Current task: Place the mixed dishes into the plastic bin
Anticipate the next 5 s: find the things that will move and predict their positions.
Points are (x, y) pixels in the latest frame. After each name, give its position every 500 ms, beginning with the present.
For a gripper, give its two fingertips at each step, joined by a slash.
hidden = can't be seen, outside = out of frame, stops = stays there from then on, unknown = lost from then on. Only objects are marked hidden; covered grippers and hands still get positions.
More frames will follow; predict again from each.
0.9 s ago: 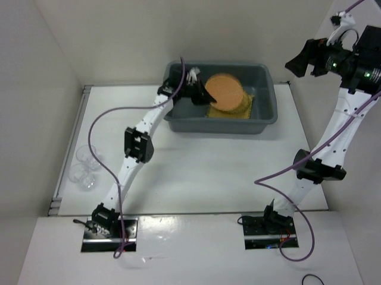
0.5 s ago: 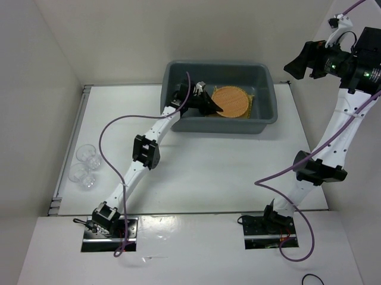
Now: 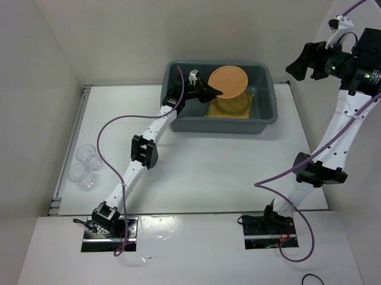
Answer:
round orange woven plate: (228, 82) (230, 97) stops
clear plastic cup: (89, 157) (89, 157) (89, 157) (89, 157) (89, 157) (89, 157) (90, 150) (113, 109) (160, 83) (180, 95) (178, 101)
robot's left gripper: (222, 94)/(222, 94) (221, 96)/(222, 91) (215, 100)/(218, 95) (107, 51)/(124, 38) (82, 150)/(99, 138) (84, 152)/(100, 140) (98, 152)/(99, 151) (102, 94)/(102, 94) (175, 63)/(175, 63) (184, 98)/(184, 98) (181, 101)/(186, 100)
robot's right gripper: (287, 68)/(308, 64) (289, 71)/(310, 66) (288, 75)/(309, 70) (282, 89)/(303, 85) (277, 87)/(295, 87) (274, 88)/(291, 87) (273, 93)/(292, 92) (272, 96)/(291, 95) (271, 105)/(291, 102) (272, 104)/(292, 101) (273, 101)/(292, 99)

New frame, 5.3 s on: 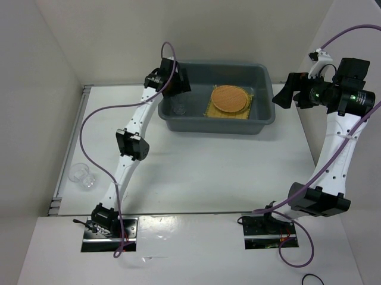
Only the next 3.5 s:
clear plastic cup: (82, 176) (82, 176) (82, 176) (82, 176) (85, 159) (122, 135) (172, 112) (175, 113)
robot's left gripper: (175, 94)/(190, 90) (121, 90)/(139, 77) (86, 160)/(98, 144) (85, 173)/(93, 157) (90, 161)/(90, 161) (129, 67)/(129, 67) (184, 113)/(184, 113) (182, 119)/(183, 119)
robot's right gripper: (274, 99)/(293, 98) (273, 100)/(292, 98) (268, 106)/(286, 104) (268, 108)/(286, 107) (269, 109)/(288, 108) (269, 111)/(287, 109) stops

